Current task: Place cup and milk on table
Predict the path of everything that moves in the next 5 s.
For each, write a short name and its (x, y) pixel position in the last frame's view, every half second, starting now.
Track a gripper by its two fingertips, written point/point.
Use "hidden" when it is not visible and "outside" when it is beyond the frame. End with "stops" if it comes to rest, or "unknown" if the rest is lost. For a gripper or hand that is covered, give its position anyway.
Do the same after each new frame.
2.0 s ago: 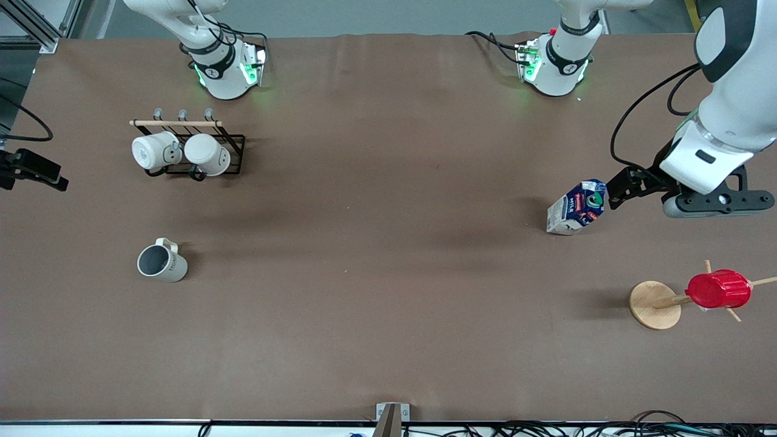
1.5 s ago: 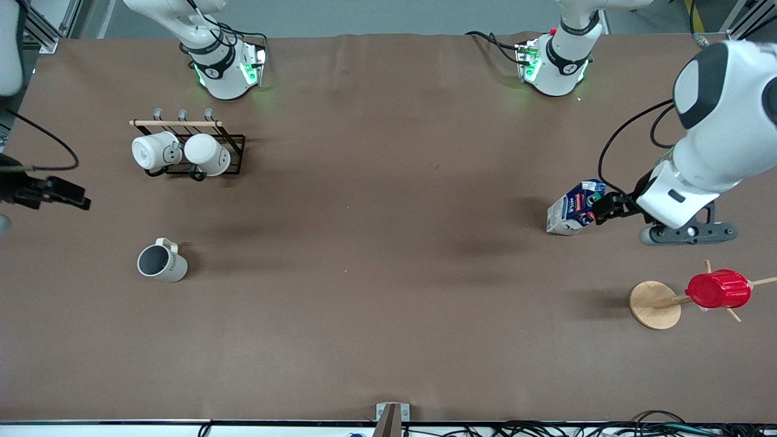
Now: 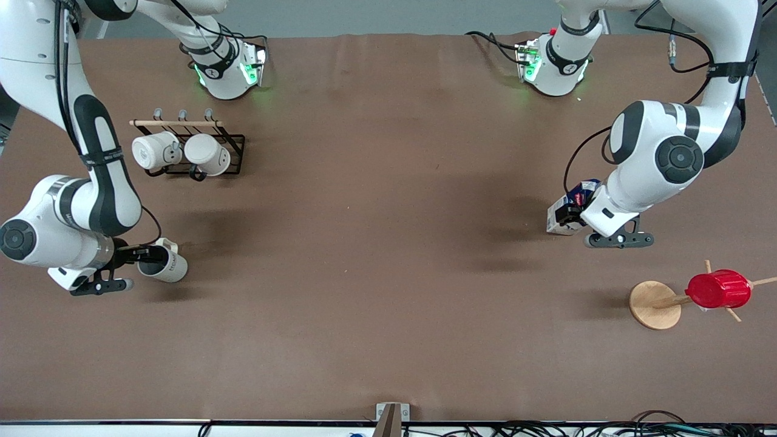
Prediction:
grey mug: (161, 261) (166, 259) (208, 259) (281, 238) (355, 217) (374, 211) (381, 208) stops
blue and white milk carton: (575, 208) (575, 208) (575, 208) (577, 213) (579, 219) (540, 226) (492, 233) hidden (420, 218) stops
robot's left gripper: (563, 223)/(598, 222) (579, 223)/(614, 223) (577, 217)/(612, 218) (582, 205)/(606, 205) (588, 207)/(596, 208) (576, 226)/(584, 226) (502, 230)/(508, 230) (448, 212)/(454, 212) (424, 212)/(431, 212) (416, 214)/(424, 214) (401, 213)/(425, 214)
robot's right gripper: (132, 260)/(159, 257) (150, 261)/(152, 261) (188, 262)/(189, 262) (285, 234)/(287, 234) (352, 209)/(353, 210) (369, 204)/(370, 205) (371, 202)/(373, 203) (358, 203)/(375, 210) (268, 213)/(304, 223) (148, 214)/(191, 220) (46, 199)/(95, 201)

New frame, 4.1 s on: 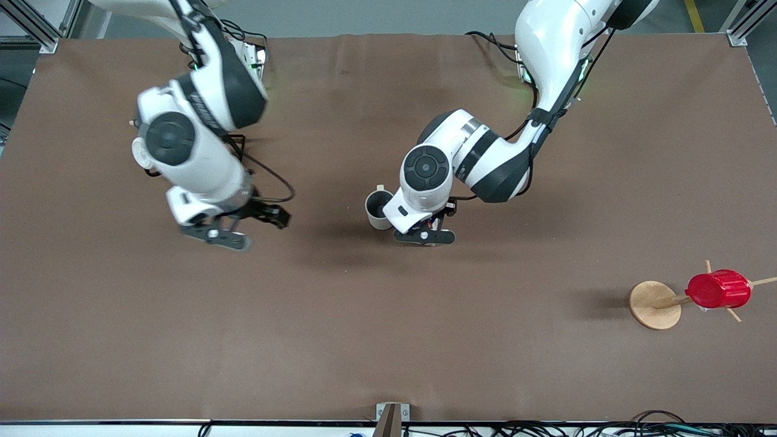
robot's left gripper: (422, 213)/(429, 213) (416, 214)/(425, 215) (398, 213)/(427, 214) (408, 212)/(445, 212) (465, 212)/(506, 211) (540, 210)/(584, 209) (595, 205)/(641, 206) (628, 200)/(677, 203) (643, 194)/(695, 197) (638, 188)/(689, 192) (625, 181)/(676, 185)
robot's right gripper: (240, 215)/(278, 225) (123, 210)/(168, 215) (23, 196)/(74, 196) (13, 192)/(66, 192) stops

